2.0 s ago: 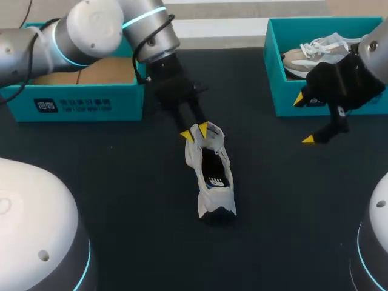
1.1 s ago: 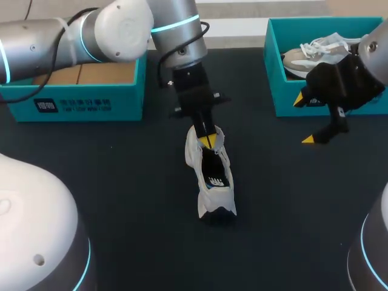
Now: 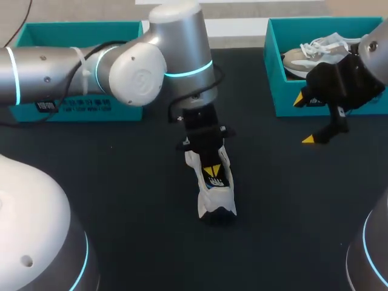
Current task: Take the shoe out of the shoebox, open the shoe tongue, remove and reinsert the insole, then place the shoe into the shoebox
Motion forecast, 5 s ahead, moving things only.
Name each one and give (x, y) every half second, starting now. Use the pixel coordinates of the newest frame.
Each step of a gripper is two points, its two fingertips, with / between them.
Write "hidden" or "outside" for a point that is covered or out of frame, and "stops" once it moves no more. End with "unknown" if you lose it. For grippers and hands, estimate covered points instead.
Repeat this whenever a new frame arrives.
robot's left gripper: (213, 176)/(213, 176) (218, 188)/(217, 188) (216, 197)/(215, 197) (221, 196)/(221, 196) (215, 174)/(214, 174) (211, 169)/(210, 169) (215, 167)/(194, 170) (222, 165)/(190, 167) (224, 150)/(191, 152) (219, 133)/(192, 136) (214, 145)/(199, 146)

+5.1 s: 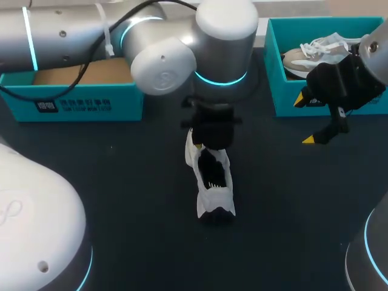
robot's left gripper: (215, 147)/(200, 149) (213, 159)/(201, 160) (216, 158)/(205, 159) (210, 165)/(201, 167) (215, 155)/(204, 156) (219, 149)/(196, 158) (214, 154)/(187, 170) (203, 164)/(188, 193) (212, 174)/(215, 207) (213, 182)/(221, 214) (216, 189)/(222, 219)

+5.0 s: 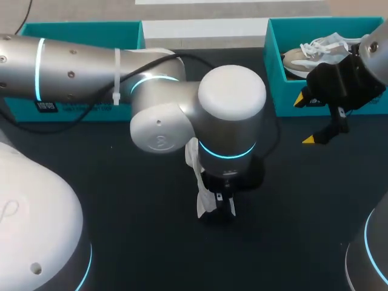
white sneaker with black logo: (210, 173) (210, 173) (207, 166) (198, 151) (188, 123) (179, 113) (149, 81) (111, 59) (77, 47) (45, 38) (35, 33)
robot's left gripper: (216, 189)/(222, 219) (214, 198)/(217, 217) (214, 212)/(215, 217) (207, 199)/(208, 204) (191, 165)/(190, 170) (181, 160)/(181, 164) (148, 123)/(147, 127) (110, 97)/(109, 101) (68, 80)/(67, 83) (32, 69)/(30, 72) (16, 63)/(14, 65)

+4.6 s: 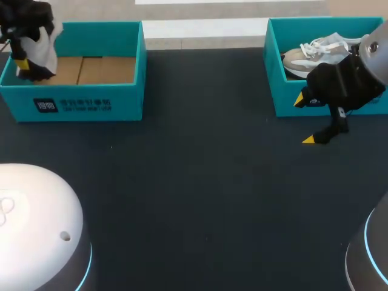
white sneaker with black logo: (39, 36) (34, 33) (30, 30) (27, 27) (28, 24) (42, 26) (48, 31) (52, 38) (56, 45) (65, 50) (71, 60)
robot's left gripper: (26, 67)/(24, 70) (17, 62)/(15, 64) (18, 60)/(16, 62) (11, 54)/(9, 57) outside outside outside outside outside (12, 49)/(7, 47) (19, 60)/(14, 59)

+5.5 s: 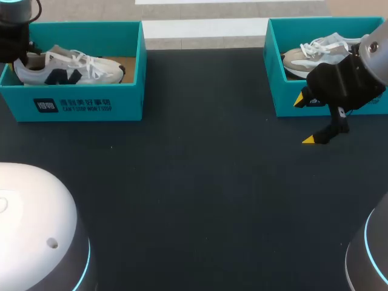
white sneaker with black logo: (71, 72) (72, 79) (73, 88) stops
robot's left gripper: (20, 73)/(15, 71) (20, 81)/(16, 80) (25, 91)/(21, 90) (30, 93)/(24, 91) (34, 91)/(20, 87) (37, 85)/(16, 79) (33, 68)/(12, 66) (9, 50)/outside stops
robot's right gripper: (306, 144)/(298, 111) (306, 144)/(298, 111) (306, 144)/(298, 111) (306, 144)/(298, 111) (306, 144)/(298, 111) (306, 144)/(298, 111) (306, 144)/(298, 111) (307, 139)/(302, 106) (335, 89)/(345, 64) (330, 79)/(353, 62) (353, 45)/(383, 39)

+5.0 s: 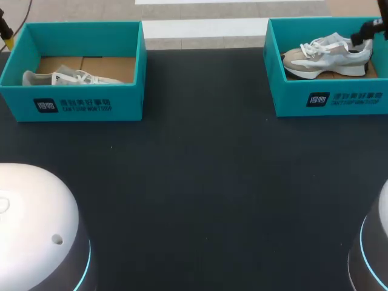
white and beige sneaker: (328, 58) (328, 58) (328, 58) (328, 58) (328, 58) (328, 58) (328, 58) (328, 57) (328, 54) (335, 39) (339, 22)
robot's right gripper: (353, 45)/(383, 39) (356, 28)/(386, 26) (359, 29)/outside (358, 27)/(387, 27) (365, 33)/(378, 32) (361, 39)/(374, 38) (361, 48)/(373, 47) (360, 54)/(371, 52) (363, 57)/(368, 56) (381, 41)/(384, 40) (387, 12)/outside

